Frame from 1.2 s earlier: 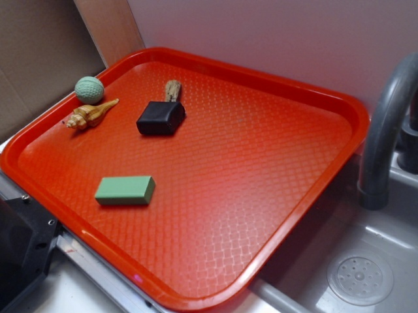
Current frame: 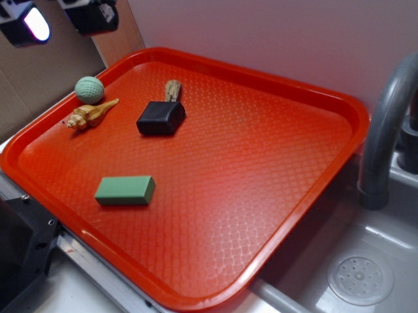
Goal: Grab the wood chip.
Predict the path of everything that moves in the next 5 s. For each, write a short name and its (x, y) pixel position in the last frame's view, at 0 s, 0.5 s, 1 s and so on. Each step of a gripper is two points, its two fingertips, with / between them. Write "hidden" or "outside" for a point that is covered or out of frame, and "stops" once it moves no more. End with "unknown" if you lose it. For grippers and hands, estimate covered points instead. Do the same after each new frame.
wood chip: (172, 93) (172, 93) (172, 93) (172, 93) (170, 91) (169, 85) stops
robot's right gripper: (50, 41)/(101, 31) (53, 40)/(104, 31) (121, 68)/(165, 62) (130, 87)/(172, 85) (144, 92)/(186, 89) (159, 92)/(200, 88) (160, 91)/(202, 86) (141, 75)/(181, 60) (146, 79)/(186, 66) (151, 86)/(190, 74) (154, 90)/(194, 80)

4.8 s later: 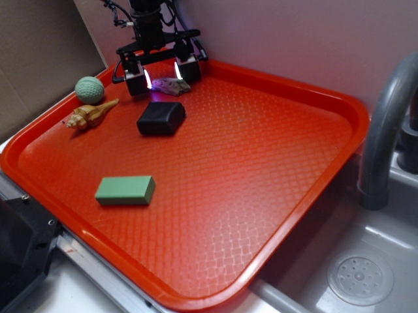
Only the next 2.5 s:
wood chip: (170, 86) (172, 86) (174, 87) (156, 83) (125, 78) (100, 73)
black box: (161, 118) (161, 118) (161, 118) (160, 122) (158, 129) (157, 135)
robot's right gripper: (153, 87)/(192, 76) (157, 93)/(195, 85) (167, 93)/(191, 88) (167, 93)/(190, 88) (146, 93)/(171, 91) (100, 50)/(124, 48)

